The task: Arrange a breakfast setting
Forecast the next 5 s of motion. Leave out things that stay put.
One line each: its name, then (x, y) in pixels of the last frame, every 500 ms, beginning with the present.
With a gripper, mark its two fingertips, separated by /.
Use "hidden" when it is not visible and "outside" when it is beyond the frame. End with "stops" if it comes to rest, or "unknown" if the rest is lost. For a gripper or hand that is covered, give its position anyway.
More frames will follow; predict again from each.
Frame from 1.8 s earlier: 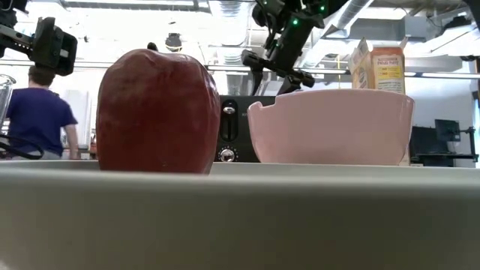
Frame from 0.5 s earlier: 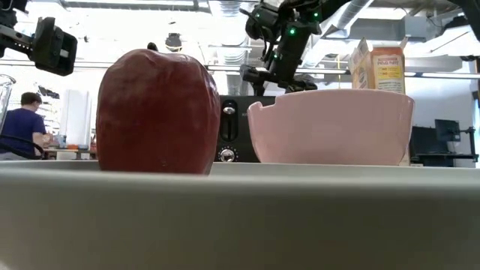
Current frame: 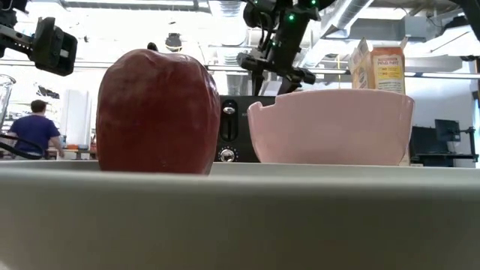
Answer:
robot's right gripper: (253, 100)/(275, 105) (255, 106)/(276, 110) (258, 106)/(272, 110) (262, 107)/(267, 108) (265, 105)/(269, 106) (269, 69)/(273, 71) (292, 11)/(296, 15) outside outside outside outside

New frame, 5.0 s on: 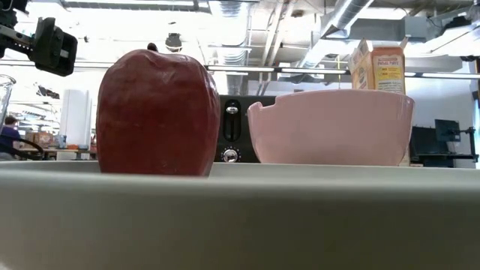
bagel half: hidden hidden (390, 0) (343, 22) (349, 52) (343, 35) (346, 55) (354, 19) (361, 51) (360, 84) (358, 123)
robot's right gripper: outside outside outside outside/(346, 4) (354, 9)/(350, 26) outside/(346, 3) (355, 9)/(352, 32) outside outside/(355, 6) outside/(354, 28) outside/(345, 40)

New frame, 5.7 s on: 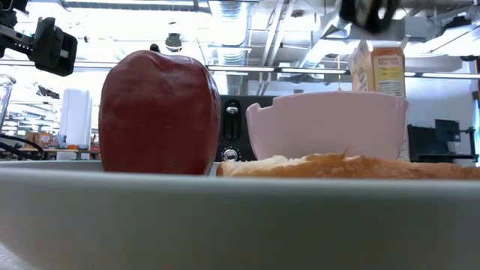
robot's right gripper: outside outside outside outside (442, 4)/(419, 23) (420, 54)/(405, 66) (415, 74)/(403, 87) stops

